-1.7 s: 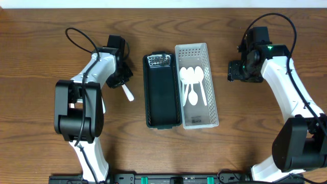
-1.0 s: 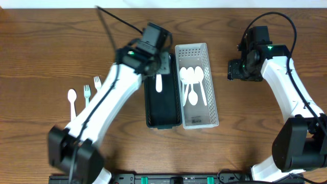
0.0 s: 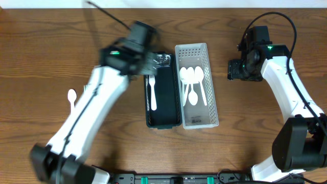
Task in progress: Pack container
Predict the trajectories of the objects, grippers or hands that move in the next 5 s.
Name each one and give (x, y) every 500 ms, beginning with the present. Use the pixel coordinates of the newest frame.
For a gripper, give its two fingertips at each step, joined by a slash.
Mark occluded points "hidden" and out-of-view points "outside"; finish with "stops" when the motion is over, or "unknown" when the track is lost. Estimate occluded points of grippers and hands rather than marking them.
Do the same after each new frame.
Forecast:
white plastic fork: hidden hidden hidden (100, 95) (100, 95) (101, 95) (103, 95) (110, 95) (131, 94) (153, 93) (166, 93)
robot's left gripper: (131, 60)/(152, 63) (81, 78)/(102, 73) (91, 86)/(110, 81) (93, 90)/(111, 84) (94, 92)/(112, 87) (100, 93)/(107, 91) (103, 92)/(104, 92) (108, 83)/(110, 83) (163, 69)/(165, 69) (159, 82)/(170, 84) (93, 60)/(118, 59)

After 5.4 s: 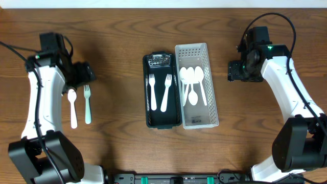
mint green plastic fork: (87, 104) (87, 104) (87, 104) (88, 104) (90, 104) (92, 104) (94, 106) (98, 104) (119, 82) (144, 84) (157, 89)
robot's left gripper: (67, 87)/(90, 77) (79, 96)/(98, 90) (85, 101)/(102, 97) (85, 100)/(102, 96) (89, 100)/(96, 98) (91, 100)/(95, 99) (92, 100)/(94, 99) (97, 100)/(98, 100) (119, 72)/(120, 72) (149, 66)/(150, 66) (157, 79)/(168, 81)

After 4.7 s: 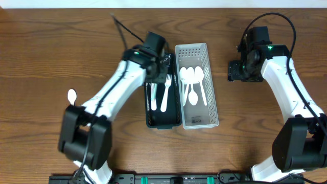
mint green plastic fork: (155, 85) (158, 92) stops
white plastic spoon: (73, 108) (73, 108) (73, 108) (73, 108) (73, 108) (73, 108) (73, 108) (75, 108) (77, 107) (90, 99) (134, 75)
robot's left gripper: (158, 76)/(159, 77) (149, 75)/(163, 77) (74, 75)/(94, 69) (57, 105)/(77, 96) (63, 108)/(84, 102) (64, 108)/(85, 102) (71, 106)/(81, 104) (73, 106)/(78, 104) (75, 105)/(77, 105) (84, 93)/(85, 93) (142, 62)/(143, 62)

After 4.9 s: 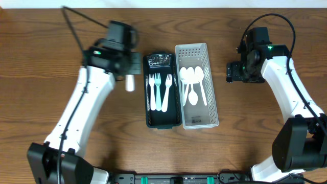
white plastic spoon: (130, 72) (148, 85) (159, 91) (159, 92) (157, 92) stops
robot's left gripper: (131, 63)/(133, 63) (154, 74)/(156, 74) (152, 77)/(162, 77) (112, 61)/(126, 58) (92, 67)/(106, 63) (85, 63)/(112, 58) (79, 51)/(108, 48) (71, 74)/(102, 69) (83, 109)/(111, 108) stops
robot's right gripper: (228, 77)/(248, 78) (228, 76)/(248, 76) (229, 82)/(247, 82) (214, 91)/(230, 88) (211, 91)/(227, 89) (211, 75)/(234, 72) (234, 48)/(260, 49) (252, 64)/(282, 70) (250, 109)/(277, 119) (250, 110)/(277, 120) (249, 114)/(276, 124)

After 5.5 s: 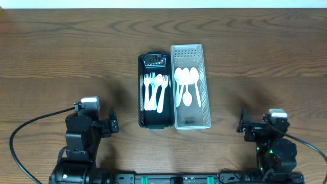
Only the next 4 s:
robot's right gripper: (244, 109)/(272, 111) (240, 103)/(269, 102) stops

